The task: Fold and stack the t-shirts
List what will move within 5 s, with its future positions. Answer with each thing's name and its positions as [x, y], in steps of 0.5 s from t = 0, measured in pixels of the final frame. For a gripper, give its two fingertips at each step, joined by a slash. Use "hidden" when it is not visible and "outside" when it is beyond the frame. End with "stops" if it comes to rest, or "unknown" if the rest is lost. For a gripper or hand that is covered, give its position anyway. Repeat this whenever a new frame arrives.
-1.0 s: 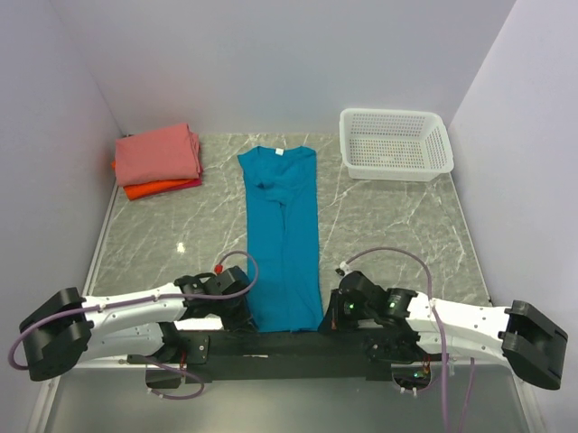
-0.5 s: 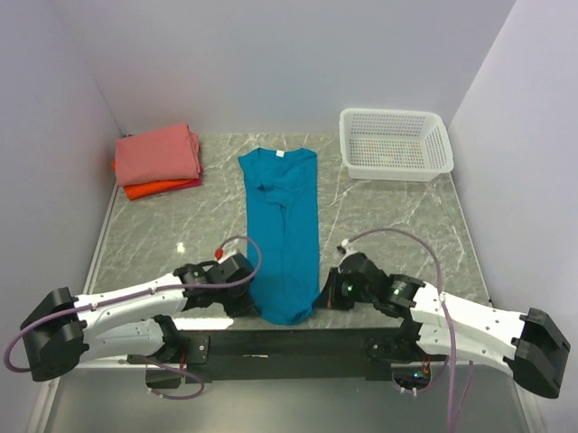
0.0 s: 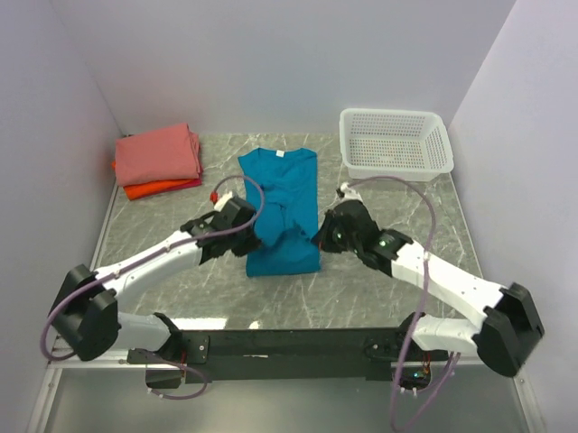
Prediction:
teal t-shirt: [282, 211] [282, 205] [282, 205] [282, 205] [282, 205] [282, 206] [283, 217] [283, 236] [284, 224] [282, 210] [282, 209]
robot's left gripper: [261, 244]/[261, 244] [257, 212]/[257, 212] [252, 212]/[258, 209] [237, 210]/[262, 196] [243, 263]/[263, 254] [252, 260]/[258, 257] [257, 264]/[257, 264] [253, 305]/[253, 305] [247, 236]/[247, 236] [245, 183]/[245, 183] [231, 186]/[256, 174]
robot's right gripper: [313, 240]/[313, 240] [308, 204]/[308, 204] [306, 198]/[309, 198] [303, 200]/[325, 204] [312, 249]/[325, 252] [308, 254]/[318, 257] [313, 263]/[313, 263] [320, 306]/[320, 306] [322, 235]/[322, 235] [317, 188]/[317, 188] [308, 175]/[329, 183]

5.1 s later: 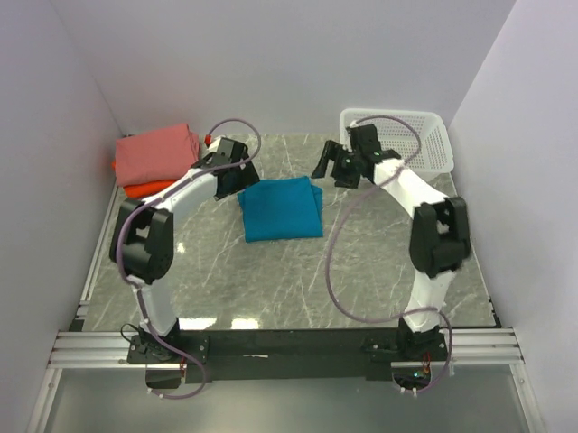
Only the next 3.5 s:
teal t-shirt: [282, 209] [282, 209] [282, 209] [283, 208] [246, 184] [196, 154] [181, 126] [166, 144]
robot's left gripper: [229, 192]/[254, 180] [231, 205]/[256, 194] [238, 214]/[262, 205] [257, 207]/[261, 206] [230, 185]/[230, 185] [182, 138]/[182, 138] [170, 105]/[170, 105] [131, 130]/[144, 129]
robot's right gripper: [312, 176]/[334, 184] [339, 213]/[362, 220] [347, 214]/[371, 222] [348, 215]/[373, 223] [351, 217]/[377, 225] [351, 220]/[376, 227] stops

